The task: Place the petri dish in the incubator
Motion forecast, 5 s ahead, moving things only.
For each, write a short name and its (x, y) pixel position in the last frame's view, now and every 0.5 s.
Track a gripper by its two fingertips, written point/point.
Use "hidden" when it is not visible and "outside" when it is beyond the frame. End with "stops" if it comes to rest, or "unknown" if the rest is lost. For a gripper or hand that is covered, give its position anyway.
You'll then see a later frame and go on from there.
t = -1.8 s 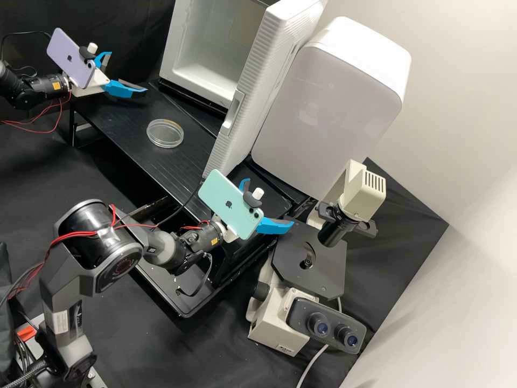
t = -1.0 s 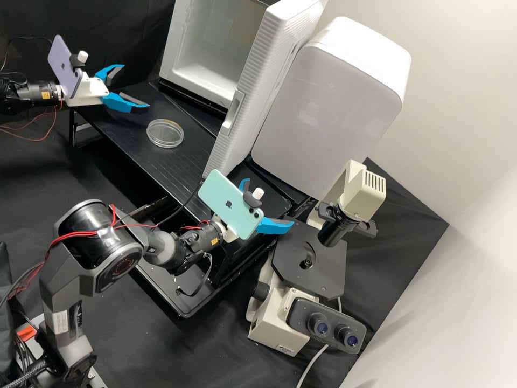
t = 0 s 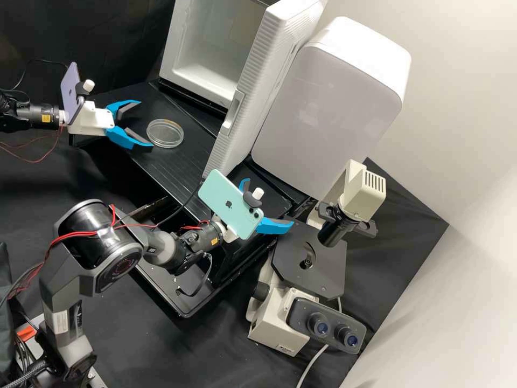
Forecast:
robot's left gripper: (146, 146)/(135, 107) (149, 151)/(135, 114) (159, 152)/(147, 116) (165, 149)/(152, 113) (167, 150)/(154, 115) (171, 139)/(165, 127) (170, 140)/(164, 127) stops

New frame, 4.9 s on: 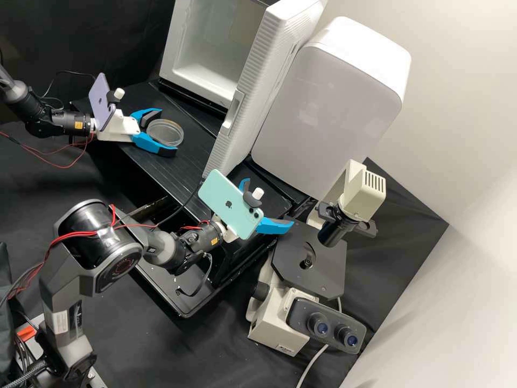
clear petri dish: (165, 133) (165, 132) (166, 130) (168, 127) (174, 116) (179, 105) (187, 95) (199, 88) (212, 82) (223, 76) (227, 72)
robot's left gripper: (171, 144)/(164, 129) (171, 142)/(163, 127) (171, 142)/(163, 126) (171, 140)/(163, 125) (171, 124)/(162, 108) (176, 111)/(166, 95) (193, 102)/(182, 87) (216, 86)/(201, 73) (221, 86)/(204, 75) (231, 84)/(214, 73) (239, 75)/(221, 64)

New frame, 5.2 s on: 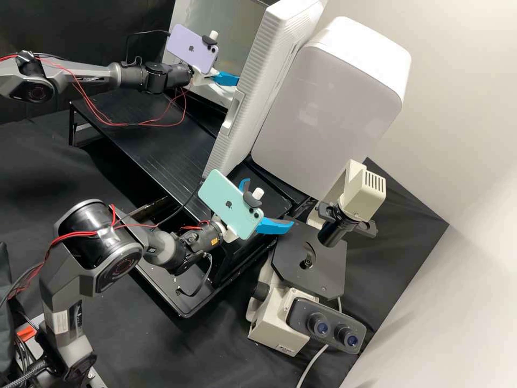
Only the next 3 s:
robot's left gripper: (236, 77)/(218, 67) (233, 83)/(214, 73) (240, 94)/(199, 68) (240, 95)/(199, 68) (235, 96)/(194, 68) (224, 105)/(186, 70) (221, 115)/(188, 76)

